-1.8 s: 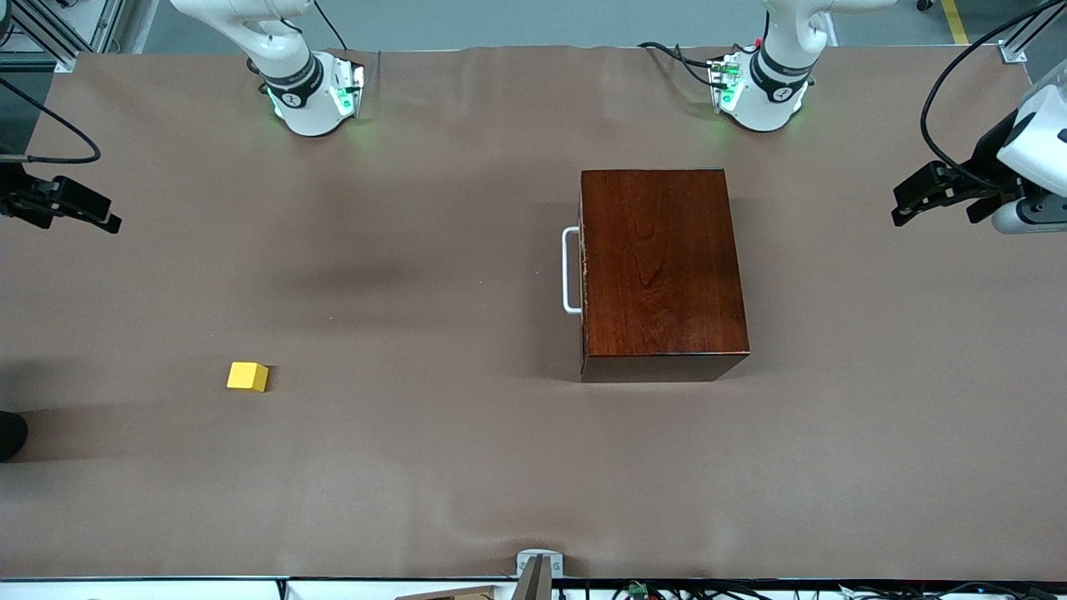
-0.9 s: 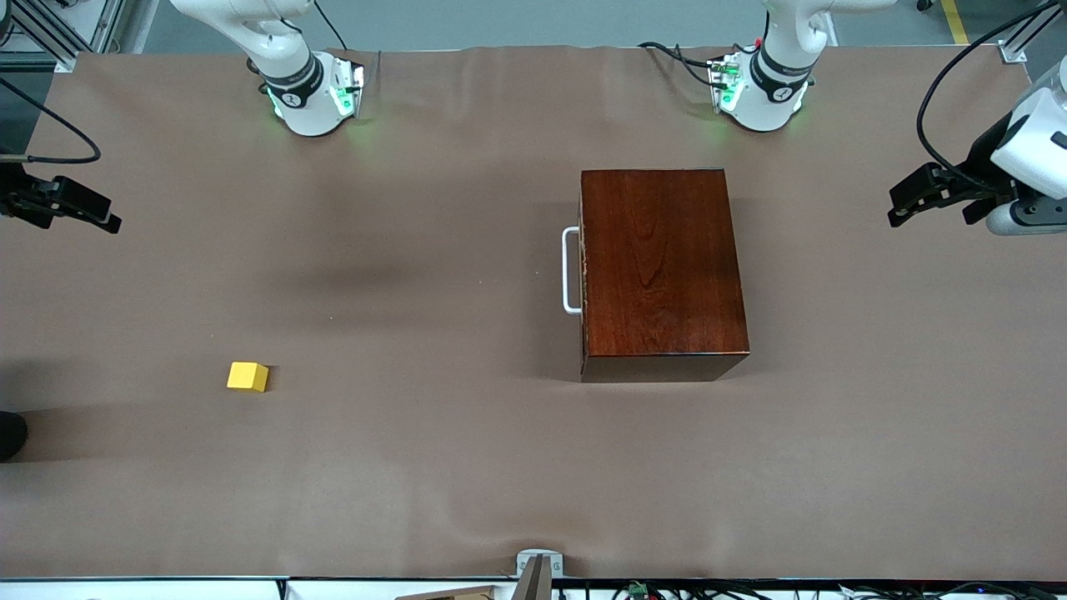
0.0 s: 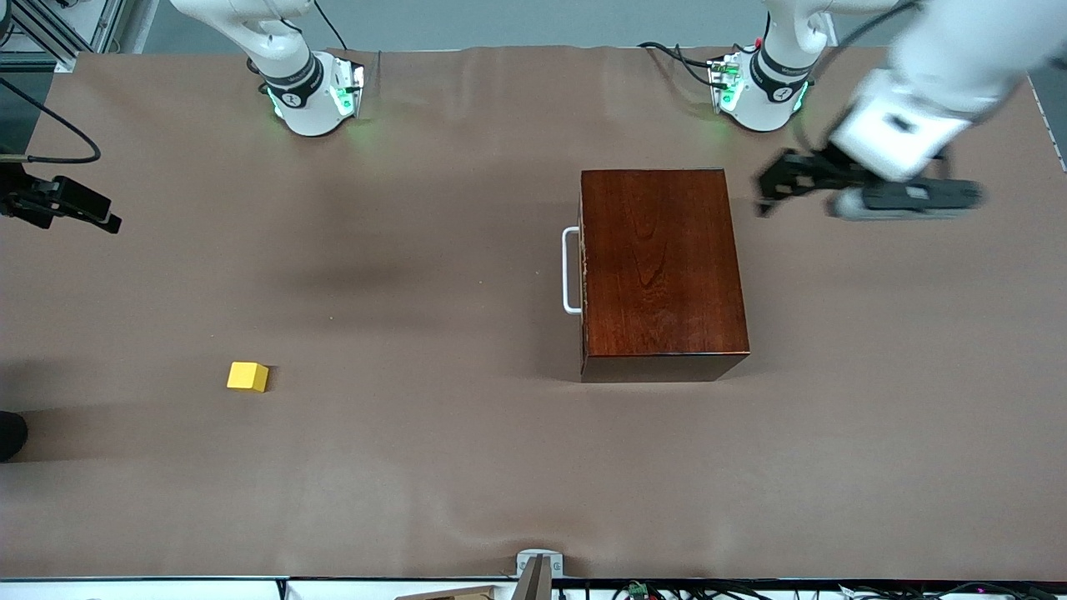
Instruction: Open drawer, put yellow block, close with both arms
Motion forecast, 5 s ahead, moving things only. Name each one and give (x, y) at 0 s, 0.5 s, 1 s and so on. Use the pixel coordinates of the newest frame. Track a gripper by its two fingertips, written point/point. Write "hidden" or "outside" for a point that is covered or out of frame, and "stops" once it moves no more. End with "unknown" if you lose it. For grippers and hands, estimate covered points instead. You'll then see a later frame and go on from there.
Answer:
robot's left gripper: (751, 211)/(816, 209) (558, 192)/(619, 182) (507, 214)/(559, 203) (504, 231)/(552, 225) (507, 253)/(555, 250) (520, 270)/(566, 269) (524, 272)/(569, 271) (523, 273)/(567, 273) (510, 274)/(555, 273) (506, 273)/(551, 272) (498, 270)/(543, 269)
robot's right gripper: (53, 222)/(116, 227) (53, 222)/(116, 227) (53, 222)/(116, 227) (53, 222)/(116, 227) (56, 226)/(119, 231) (72, 288)/(132, 293) (121, 335)/(176, 339) (148, 356)/(199, 361) (167, 370)/(215, 376) (201, 384)/(244, 391) (210, 383)/(253, 385)

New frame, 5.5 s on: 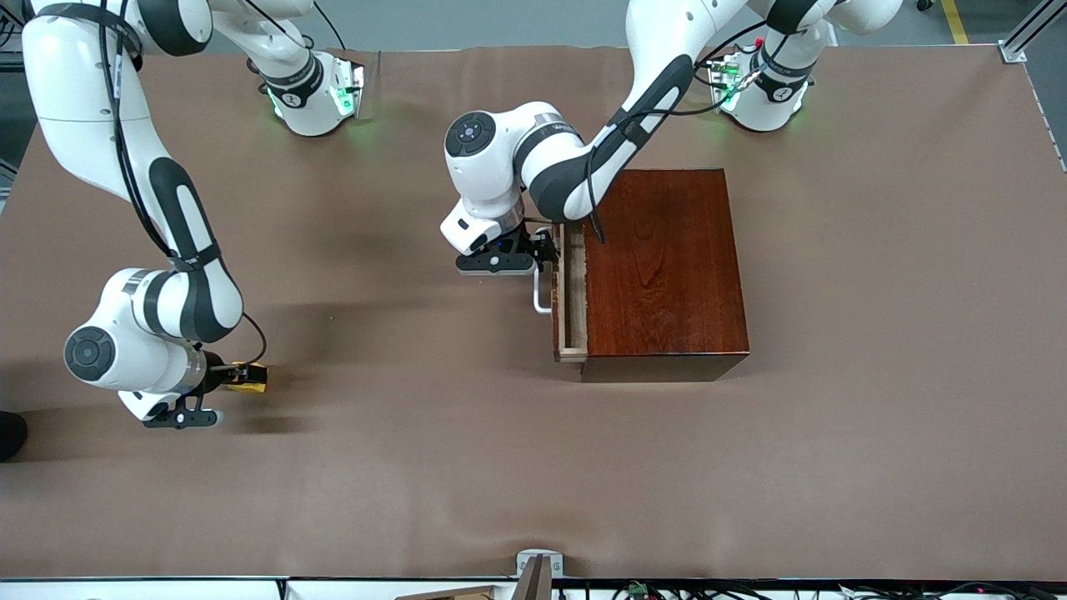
yellow block: (248, 377) (245, 377) (240, 382) (228, 387) (214, 392) stops
wooden drawer with white handle: (620, 272) (616, 272) (614, 272) (613, 272) (611, 272) (610, 272) (598, 272) (591, 272) (583, 272) stops
robot's left gripper: (493, 268)/(539, 267) (487, 263)/(533, 262) (487, 262)/(532, 262) (481, 265)/(527, 266) (483, 273)/(529, 275) (483, 280)/(529, 281) (469, 275)/(515, 276) (463, 274)/(510, 276) (455, 273)/(501, 275) (446, 273)/(494, 273) (445, 272)/(493, 271)
robot's right gripper: (218, 379)/(261, 378) (231, 378)/(256, 377) (226, 383)/(252, 381) (206, 387)/(234, 384) (192, 396)/(221, 389) stops

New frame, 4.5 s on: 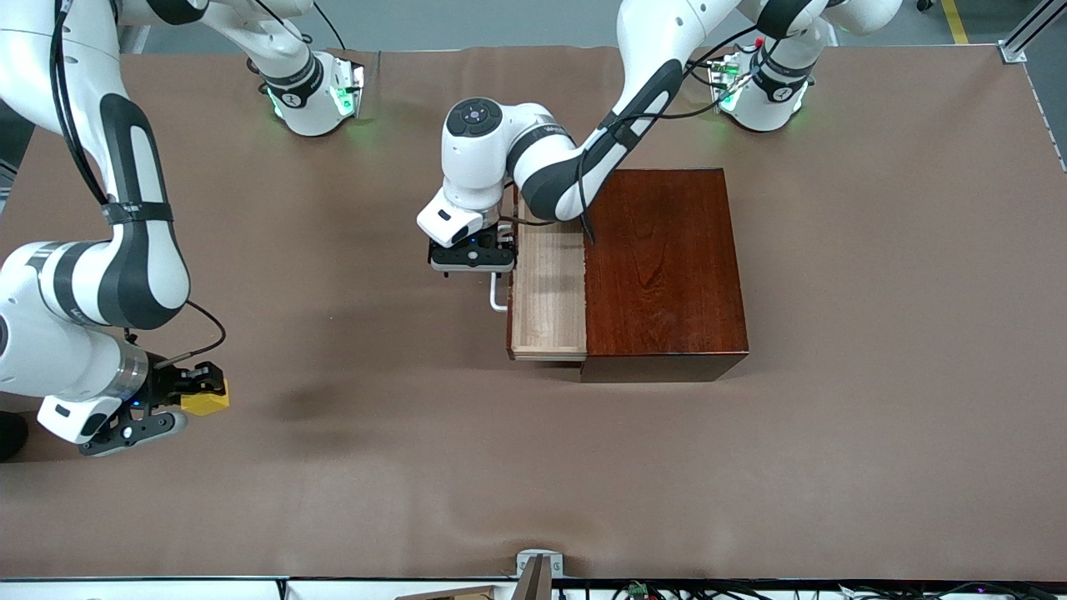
yellow block: (207, 395) (207, 395) (210, 395) (229, 392) (249, 389) (311, 369) (401, 336) (465, 316) (514, 303) (535, 293) (547, 284)
robot's left gripper: (447, 273)/(495, 273) (445, 273)/(493, 271) (425, 238)/(475, 237) (469, 211)/(527, 201) (652, 216)/(718, 200) (785, 217)/(852, 200) (871, 233)/(939, 225) (902, 239)/(974, 243) (897, 250)/(967, 252) stops
robot's right gripper: (189, 399)/(220, 389) (189, 399)/(220, 389) (189, 399)/(220, 389) (195, 400)/(225, 387) (226, 399)/(253, 378) (289, 375)/(308, 346) (387, 344)/(396, 311) (478, 323)/(476, 293) (526, 308)/(522, 280) (533, 306)/(529, 279) (549, 296)/(545, 270)

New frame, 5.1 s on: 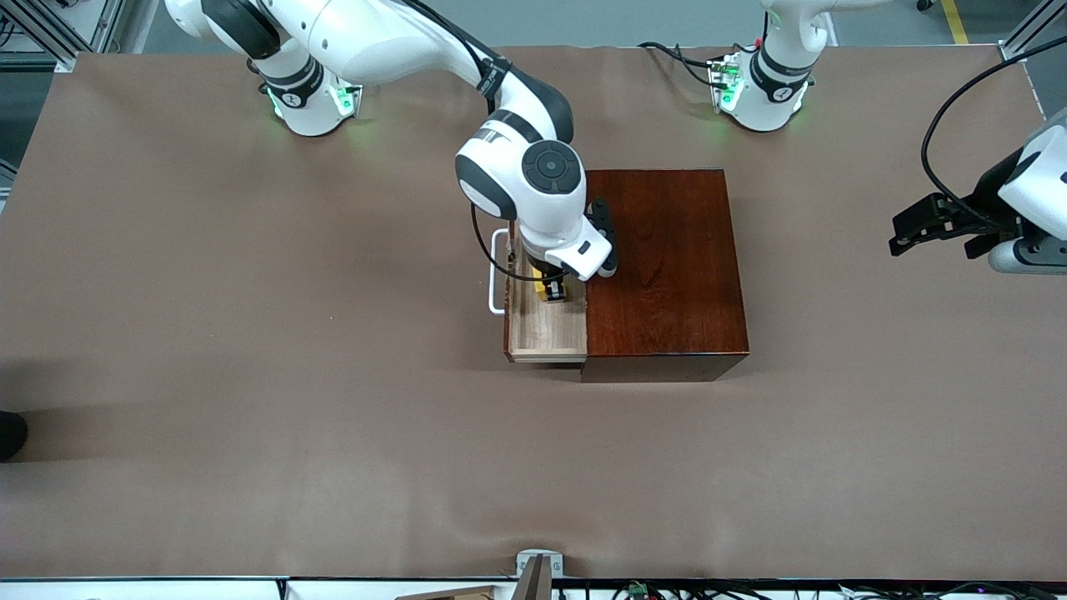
robot's left gripper: (895, 250)/(965, 252) (894, 250)/(965, 252) (894, 250)/(965, 252) (897, 251)/(967, 252) (900, 251)/(970, 252) (882, 249)/(952, 253) (777, 243)/(846, 260) (607, 179)/(661, 214) (518, 162)/(547, 203) (464, 187)/(466, 231) (487, 227)/(480, 271)
robot's right gripper: (551, 294)/(548, 268) (555, 295)/(552, 263) (556, 302)/(552, 258) (540, 304)/(541, 258) (452, 340)/(471, 289) (342, 386)/(378, 338) (220, 411)/(271, 369) (130, 404)/(187, 370) (117, 334)/(182, 318) (66, 292)/(137, 286) (41, 249)/(109, 250)

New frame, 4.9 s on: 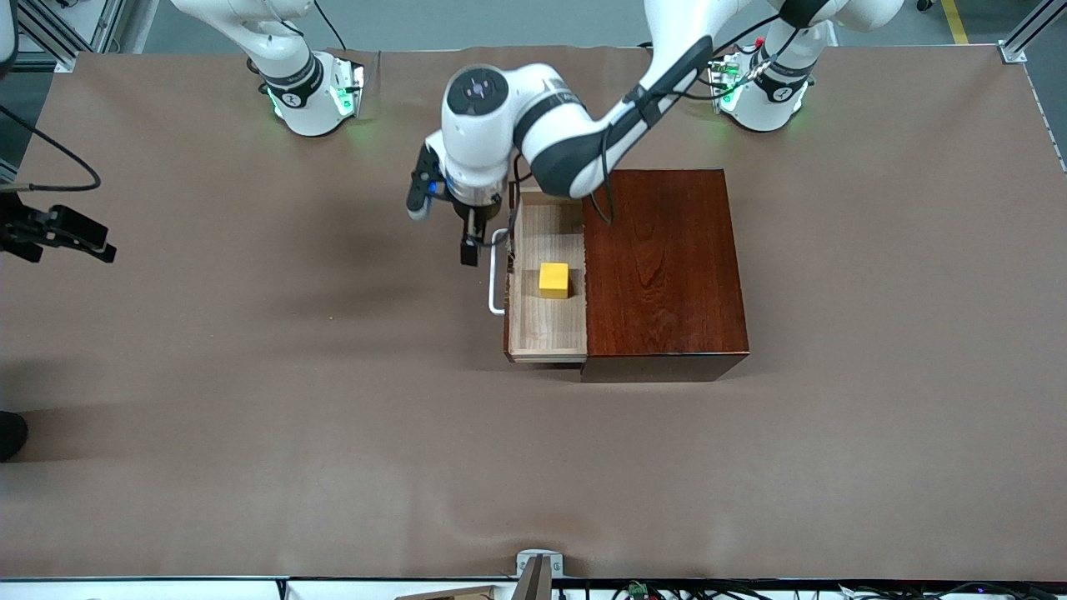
yellow block: (554, 280) (554, 280) (554, 280) (554, 280) (554, 280) (557, 280) (566, 280) (579, 280) hidden hidden hidden
wooden drawer with white handle: (575, 272) (575, 272) (575, 272) (575, 272) (575, 272) (579, 272) (588, 272) (602, 272) (618, 272) (635, 272) (647, 272)
robot's left gripper: (480, 218)/(472, 261) (505, 251)/(504, 297) (485, 246)/(484, 291) (485, 251)/(484, 295) (487, 256)/(487, 300) (502, 251)/(502, 295) (511, 245)/(511, 289) (521, 246)/(521, 290) (545, 244)/(545, 288) (571, 243)/(572, 288) (578, 241)/(578, 286)
robot's right gripper: (43, 256)/(111, 257) (44, 227)/(112, 228) (46, 221)/(109, 223) (48, 224)/(114, 225) (37, 223)/(105, 225) (37, 229)/(104, 231) stops

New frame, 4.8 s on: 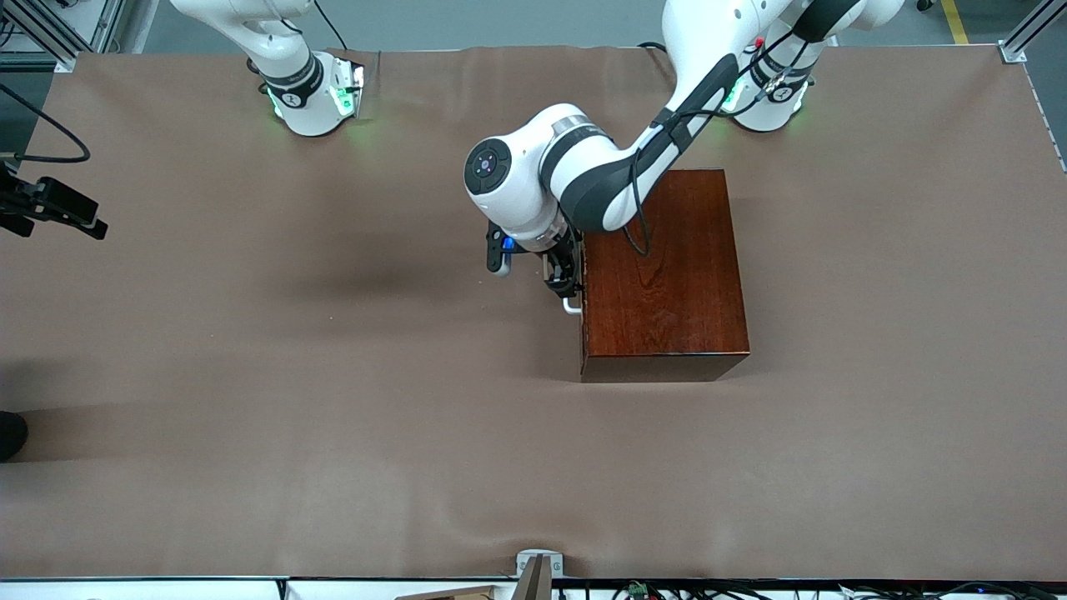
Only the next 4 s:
robot's left gripper: (577, 242)/(577, 287) (577, 241)/(578, 286) (548, 248)/(556, 294) (696, 245)/(740, 296) (858, 230)/(930, 274) (919, 217)/(998, 248) (908, 252)/(986, 260) (918, 252)/(990, 251) (910, 250)/(981, 251)

